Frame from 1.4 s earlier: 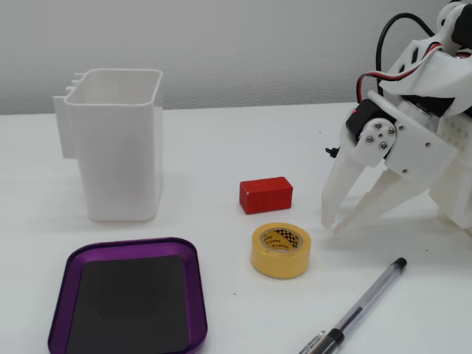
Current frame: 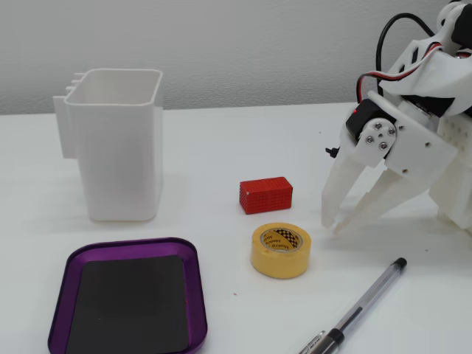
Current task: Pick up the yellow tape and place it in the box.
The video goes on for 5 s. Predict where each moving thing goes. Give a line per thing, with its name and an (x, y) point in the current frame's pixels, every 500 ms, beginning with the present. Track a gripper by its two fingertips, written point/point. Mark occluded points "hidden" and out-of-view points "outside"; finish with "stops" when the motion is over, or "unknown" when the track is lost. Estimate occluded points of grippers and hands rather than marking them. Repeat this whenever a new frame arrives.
yellow tape roll: (281, 250) (281, 250) (281, 250) (281, 250) (281, 250) (281, 250) (281, 250) (281, 250) (277, 243) (269, 224) (221, 174)
white robot gripper: (327, 226)/(335, 233) (327, 226)/(335, 233) (327, 226)/(335, 233) (327, 226)/(335, 233) (327, 226)/(335, 233) (294, 160)/(309, 176) (317, 217)/(346, 218) (302, 239)/(338, 238) (283, 237)/(317, 238) (277, 223)/(302, 227) (232, 176)/(249, 192)

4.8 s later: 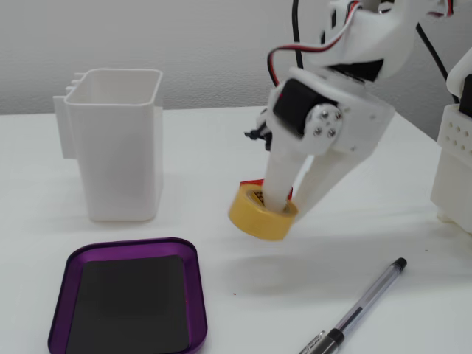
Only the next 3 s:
yellow tape roll: (263, 212) (175, 191) (129, 264) (115, 292) stops
white robot gripper: (273, 214)/(292, 221) (187, 193)/(205, 209) (147, 250)/(177, 257) (179, 160)/(219, 176) (259, 81)/(293, 110) (313, 207)/(338, 221) (322, 233)/(346, 245)

